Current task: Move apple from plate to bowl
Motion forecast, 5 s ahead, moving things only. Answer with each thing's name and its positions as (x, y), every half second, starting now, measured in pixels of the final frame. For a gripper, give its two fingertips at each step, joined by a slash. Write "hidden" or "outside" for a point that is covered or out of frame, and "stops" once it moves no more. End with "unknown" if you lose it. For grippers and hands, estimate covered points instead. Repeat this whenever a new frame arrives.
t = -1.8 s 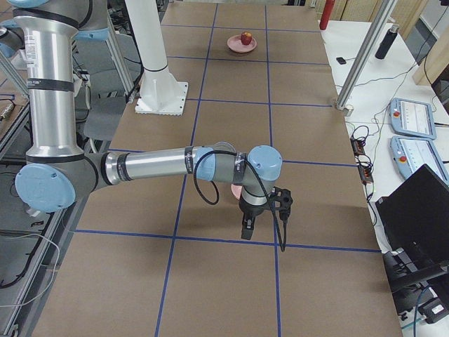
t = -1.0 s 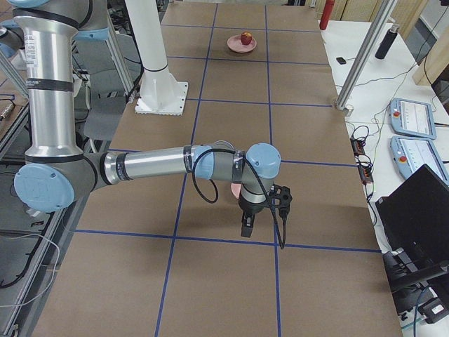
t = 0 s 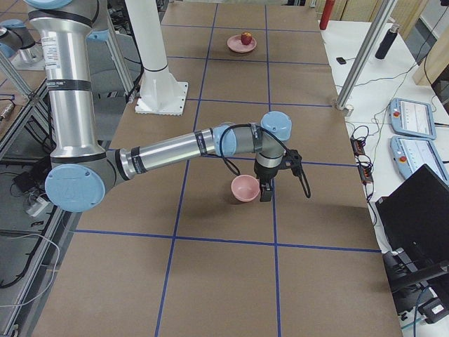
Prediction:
robot's left gripper: outside outside outside outside outside outside outside/(262, 4) (262, 10)/(262, 15) (258, 20)/(258, 25) (253, 27)/(253, 33) (252, 29)/(251, 35)
robot's right gripper: (259, 179)/(263, 200) (256, 168)/(262, 188) (257, 178)/(263, 198) (249, 181)/(255, 200) (242, 183)/(248, 202) (243, 192)/(244, 198) (254, 180)/(254, 181) (269, 147)/(269, 148) (266, 122)/(266, 123) (261, 109)/(261, 110) (261, 103)/(260, 104)

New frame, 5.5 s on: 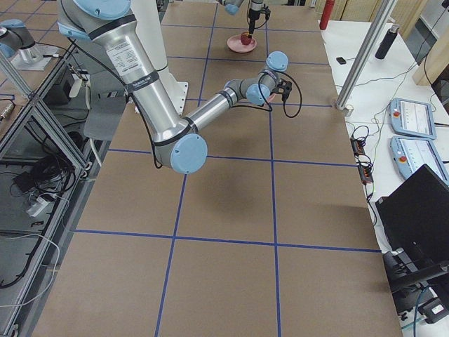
red apple: (246, 39) (246, 39) (246, 37) (244, 34) (243, 30) (243, 29) (244, 29) (246, 29) (249, 32) (257, 43) (262, 57)
robot's left gripper: (250, 30)/(249, 37) (248, 32)/(248, 39) (247, 34)/(246, 40) (243, 31)/(242, 36) (242, 25)/(242, 30) (244, 24)/(244, 30) (245, 25)/(245, 30) (246, 25)/(246, 30) (250, 26)/(250, 31) (258, 37)/(260, 43) (263, 53)/(266, 58)
robot's right gripper: (260, 102)/(259, 103) (258, 100)/(257, 101) (257, 99)/(257, 100) (257, 99)/(256, 100) (255, 101)/(254, 101) (259, 102)/(259, 103) (261, 102)/(261, 103) (261, 102)/(261, 103) (262, 95)/(261, 102) (265, 92)/(264, 106) (274, 118)/(278, 132)

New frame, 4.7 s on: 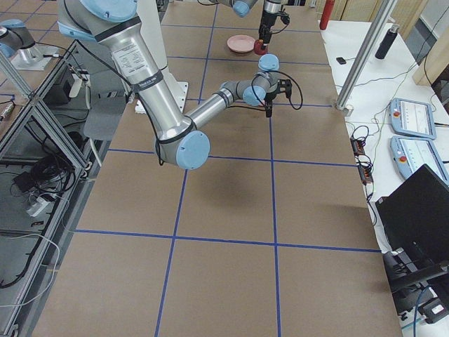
red apple: (260, 48) (263, 63) (264, 77) (264, 87) (264, 92) stops
robot's left gripper: (260, 43)/(263, 49) (263, 59)/(267, 64) (264, 75)/(268, 82) (263, 84)/(267, 91) (262, 89)/(266, 96) (262, 88)/(266, 97) (267, 79)/(271, 88) (270, 45)/(272, 53) (272, 7)/(270, 15) outside outside
robot's right gripper: (268, 101)/(269, 115) (277, 125)/(281, 140) (278, 141)/(281, 158) (281, 152)/(282, 170) (284, 155)/(284, 173) (285, 155)/(284, 174) (288, 157)/(286, 177) (283, 170)/(281, 192) (267, 192)/(267, 217) (258, 203)/(258, 227) (254, 202)/(254, 226)

